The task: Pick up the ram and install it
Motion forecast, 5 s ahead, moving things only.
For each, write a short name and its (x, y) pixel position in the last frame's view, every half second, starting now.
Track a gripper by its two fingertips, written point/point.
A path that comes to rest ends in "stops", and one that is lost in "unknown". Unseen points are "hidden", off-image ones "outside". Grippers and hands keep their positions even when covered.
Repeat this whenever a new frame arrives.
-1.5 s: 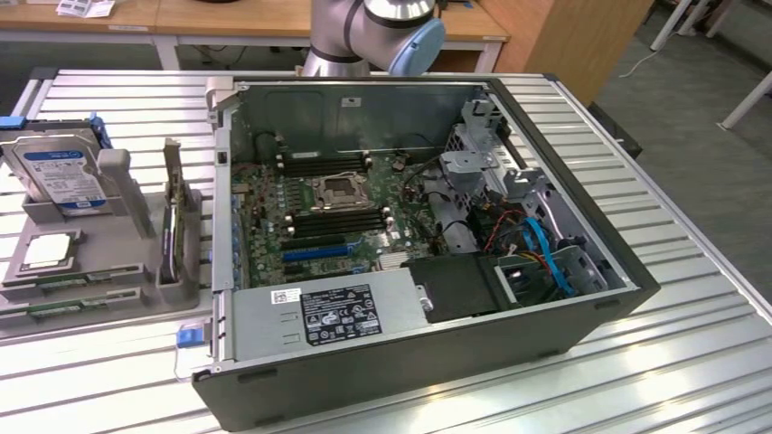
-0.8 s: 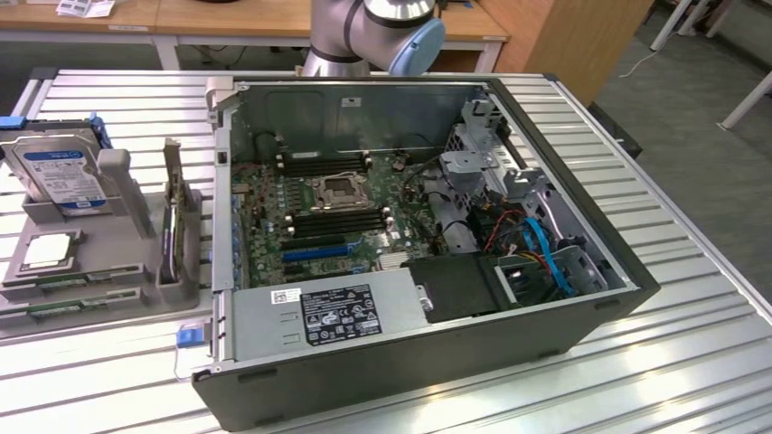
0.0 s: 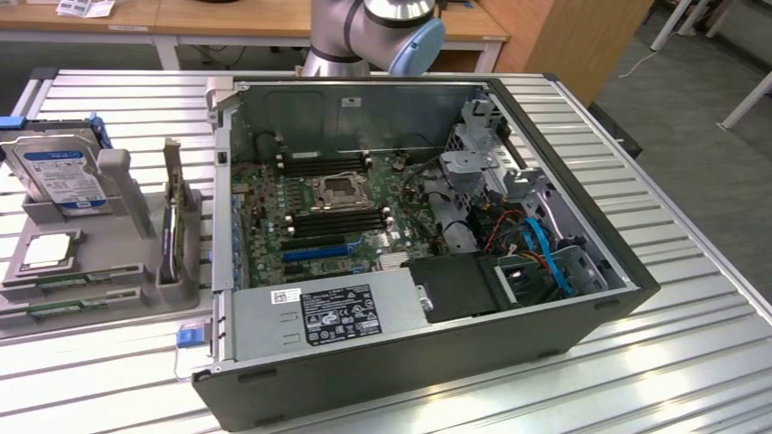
gripper: outside outside outside outside outside outside outside (1, 167)/outside (2, 168)/outside stops

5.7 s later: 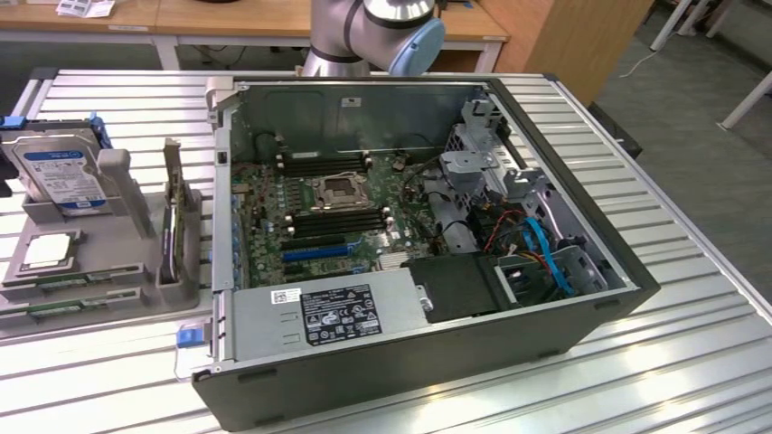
gripper: (9, 178)/(2, 193) (11, 181)/(5, 197) (13, 184)/(7, 199) (15, 187)/(9, 202) (17, 189)/(11, 205) (19, 192)/(13, 208) (22, 195)/(16, 211) (24, 198)/(18, 214) (26, 201)/(20, 216) (28, 204)/(22, 219) (30, 206)/(24, 222)

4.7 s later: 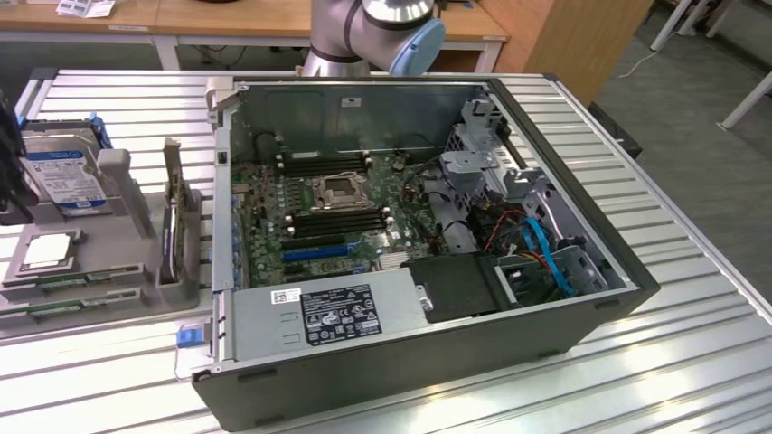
gripper: (28, 205)/(23, 220) (30, 207)/(25, 223) (32, 210)/(27, 225) (35, 213)/(29, 228) (37, 216)/(32, 232) (39, 220)/(34, 235) (42, 223)/(37, 238) (44, 226)/(39, 241) (46, 229)/(41, 244) (48, 231)/(43, 246) (50, 233)/(45, 248)

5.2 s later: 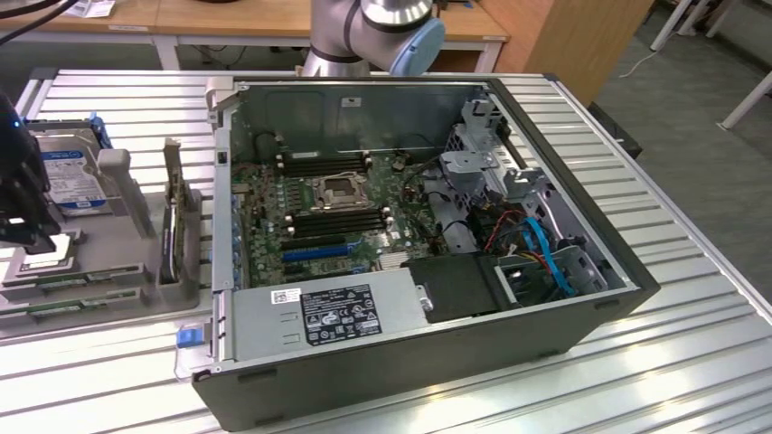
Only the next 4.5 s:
gripper: (50, 234)/(46, 249) (52, 237)/(47, 251) (53, 239)/(49, 254) (55, 241)/(51, 256) (56, 243)/(52, 258) (58, 245)/(54, 260) (58, 245)/(54, 260) (58, 246)/(54, 261) (57, 250)/(52, 265) (55, 254)/(51, 269)

